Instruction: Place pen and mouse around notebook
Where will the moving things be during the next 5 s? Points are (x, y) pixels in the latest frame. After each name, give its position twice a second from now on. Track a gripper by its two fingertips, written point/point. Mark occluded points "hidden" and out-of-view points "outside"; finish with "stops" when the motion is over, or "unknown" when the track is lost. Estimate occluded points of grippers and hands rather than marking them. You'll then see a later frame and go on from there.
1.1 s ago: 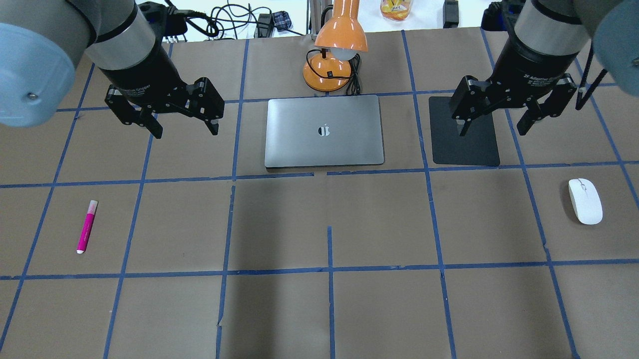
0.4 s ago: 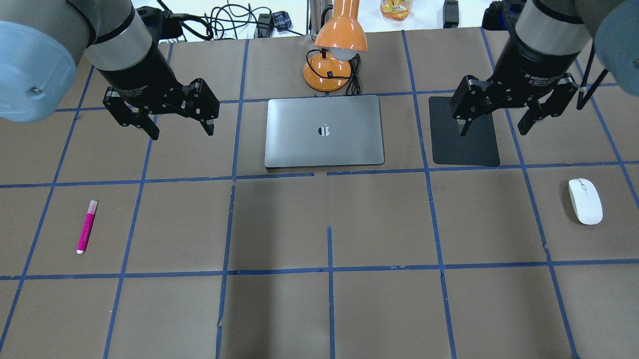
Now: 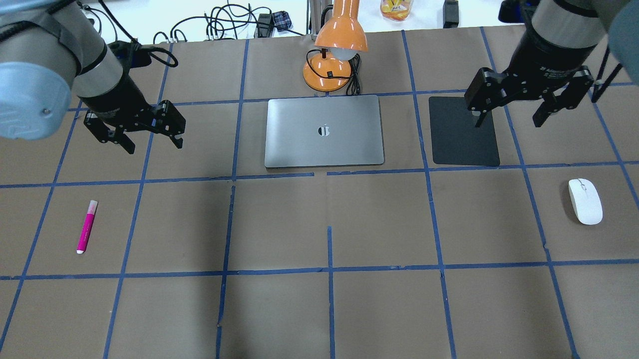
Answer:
pink pen: (87, 226) (87, 226) (88, 227) (89, 228) (91, 228) (147, 211) (214, 197) (286, 200) (311, 208) (323, 213) (323, 215)
robot's left gripper: (135, 150)/(179, 145) (97, 185)/(133, 189) (78, 216)/(109, 220) (84, 220)/(104, 223) (92, 223)/(98, 222) (126, 208)/(133, 207) (215, 192)/(220, 188) (282, 201)/(286, 196) (313, 212)/(314, 205) (316, 215)/(318, 206) (283, 196)/(301, 166)
robot's right gripper: (477, 124)/(533, 124) (562, 113)/(617, 114) (598, 133)/outside (588, 169)/(631, 168) (574, 181)/(614, 180) (567, 187)/(605, 186) (565, 192)/(602, 191) (564, 195)/(599, 194) (564, 199)/(595, 199) (566, 201)/(591, 201) (570, 195)/(595, 196)

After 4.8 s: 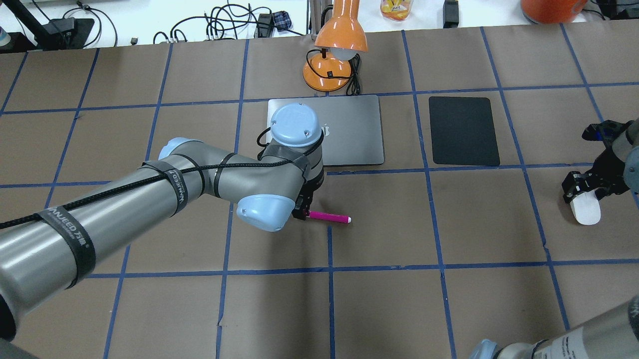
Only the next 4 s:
white computer mouse: (585, 201) (580, 177) (541, 144) (486, 116) (459, 121) stops
robot's left gripper: (306, 211)/(314, 186) (232, 171)/(261, 147) (180, 147)/(221, 135) (163, 149)/(211, 141) (152, 141)/(205, 134) (158, 114)/(209, 107) (159, 106)/(210, 99) stops
robot's right gripper: (567, 200)/(592, 200) (571, 180)/(596, 180) (527, 142)/(552, 141) (472, 112)/(495, 114) (445, 119)/(467, 121) (448, 117)/(470, 119) (445, 116)/(475, 120) (450, 105)/(487, 109) (455, 102)/(501, 106)

